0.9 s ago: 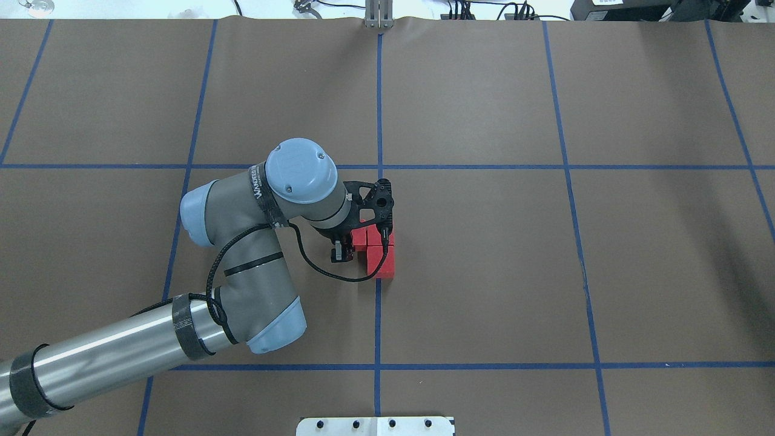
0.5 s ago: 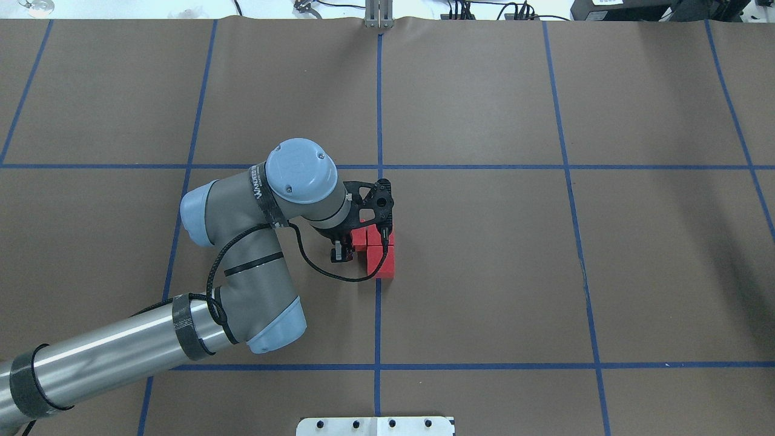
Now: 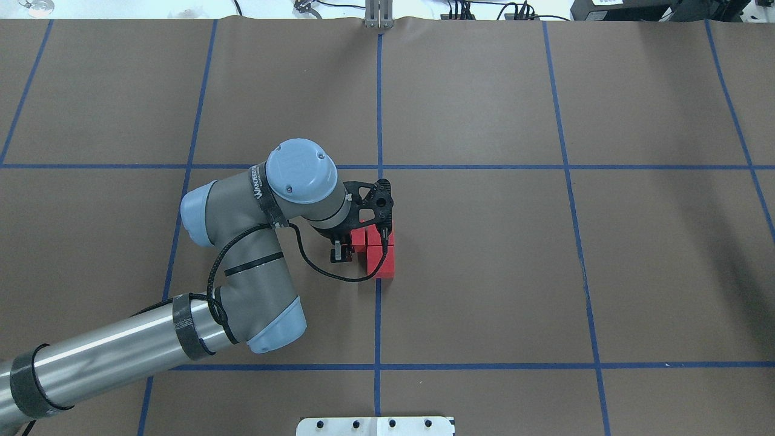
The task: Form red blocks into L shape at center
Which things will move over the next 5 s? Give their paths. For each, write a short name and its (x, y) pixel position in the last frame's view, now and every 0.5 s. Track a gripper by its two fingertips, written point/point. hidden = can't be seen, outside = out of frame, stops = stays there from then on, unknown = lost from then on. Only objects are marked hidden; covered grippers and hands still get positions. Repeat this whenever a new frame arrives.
robot's left gripper: (350, 223)/(350, 250) (351, 217)/(351, 256) (343, 210)/(343, 255) (230, 153)/(241, 193) outside/(22, 160) outside outside outside stops

